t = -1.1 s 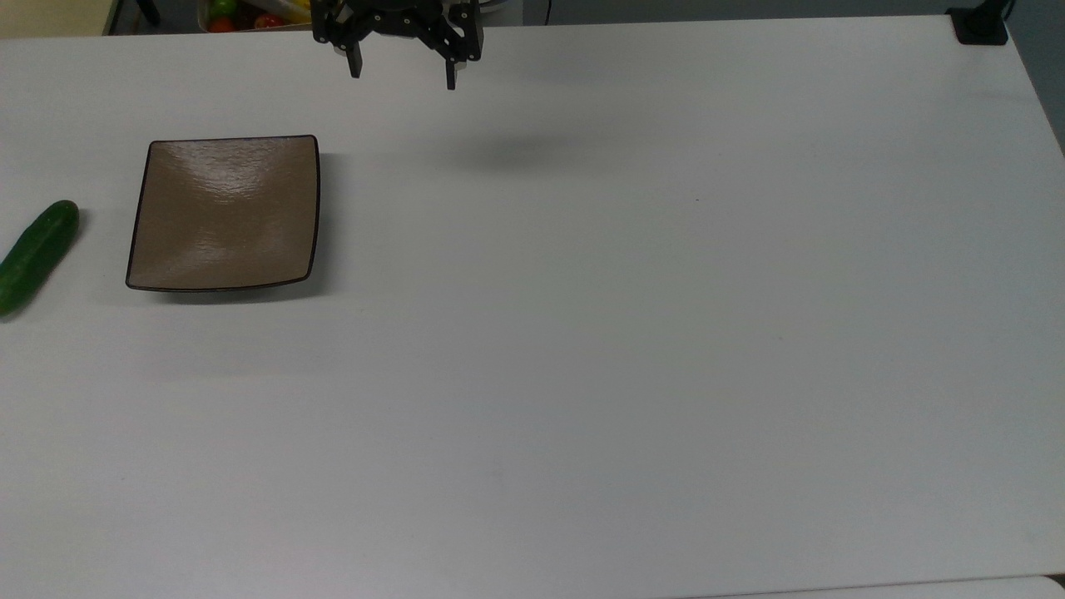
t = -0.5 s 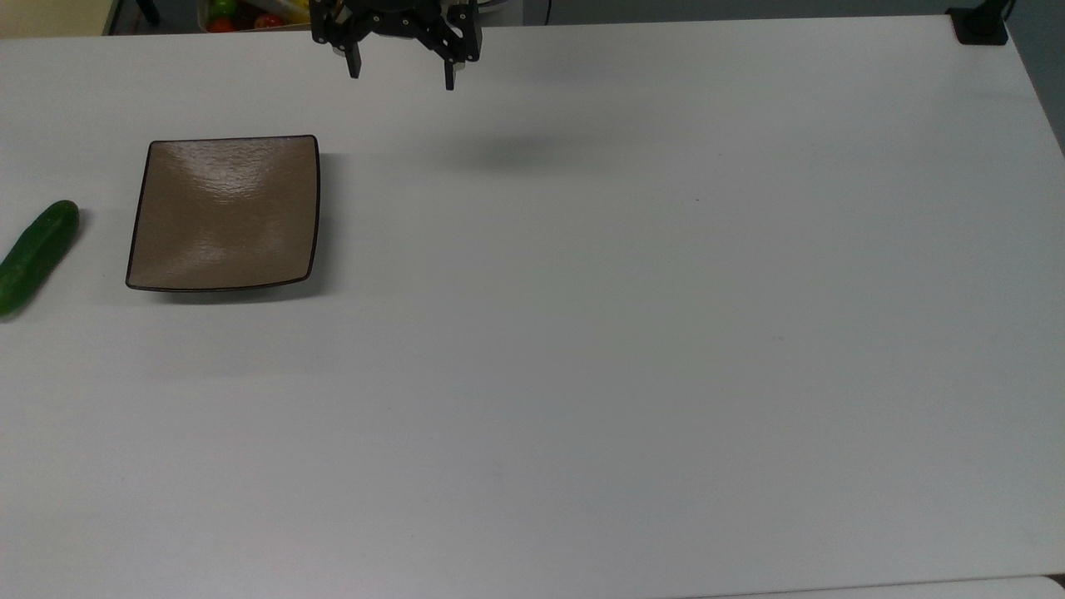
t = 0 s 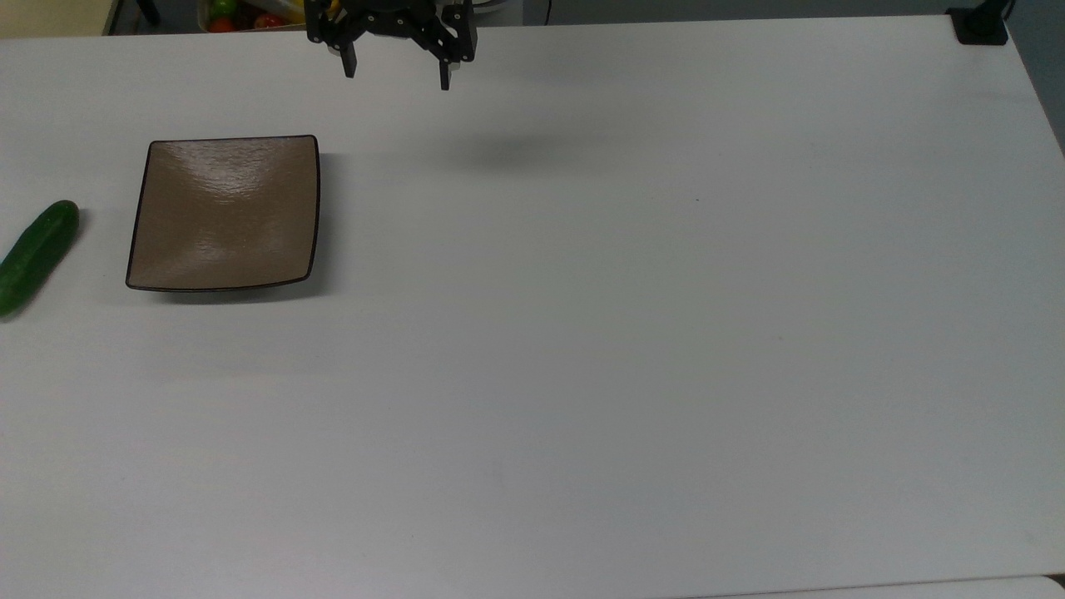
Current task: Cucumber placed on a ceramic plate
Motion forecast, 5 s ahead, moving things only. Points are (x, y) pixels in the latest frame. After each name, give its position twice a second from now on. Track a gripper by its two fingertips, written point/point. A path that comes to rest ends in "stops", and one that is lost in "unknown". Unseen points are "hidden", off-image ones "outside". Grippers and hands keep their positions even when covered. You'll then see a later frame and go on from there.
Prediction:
green cucumber: (35, 258) (35, 258) (35, 258) (35, 258) (35, 258) (35, 258) (35, 258) (31, 258) (8, 237) (98, 209) (202, 209)
gripper: (355, 69)/(442, 79) (275, 57)/(362, 71) (123, 84)/(202, 113) (9, 120)/(77, 159) outside/(49, 229) (11, 229)/(72, 265) (18, 235)/(69, 266) (27, 244)/(57, 262) outside/(5, 248) (90, 183)/(126, 198) (181, 193)/(222, 205)

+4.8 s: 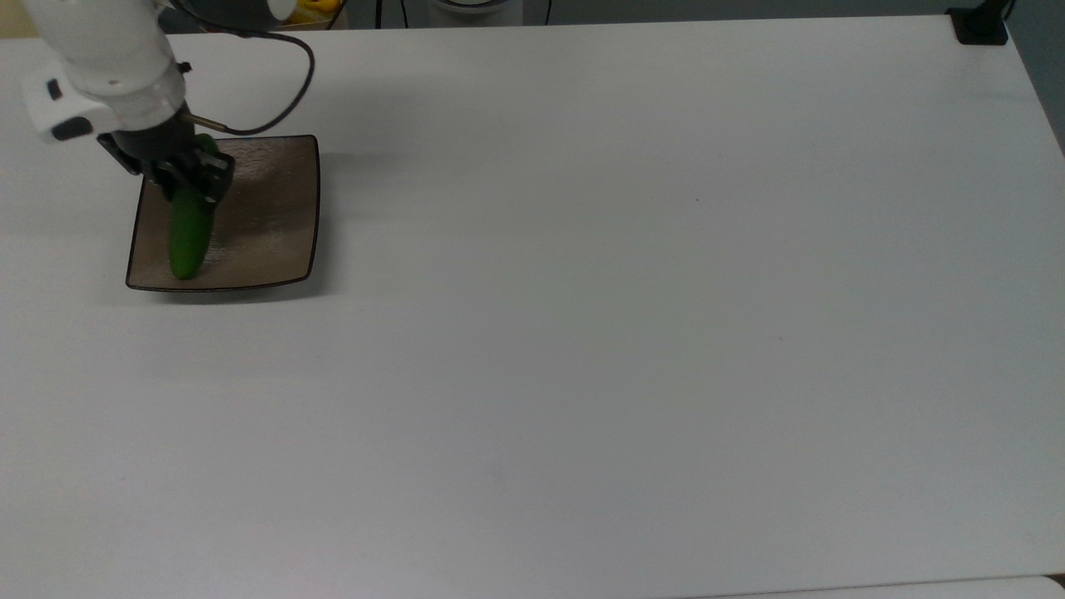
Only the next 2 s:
green cucumber: (195, 206) (212, 212) (224, 216) stops
gripper: (175, 193)/(211, 204) (162, 184)/(234, 205) (197, 150)/(273, 175) (339, 104)/(423, 119) (362, 70)/(450, 80)

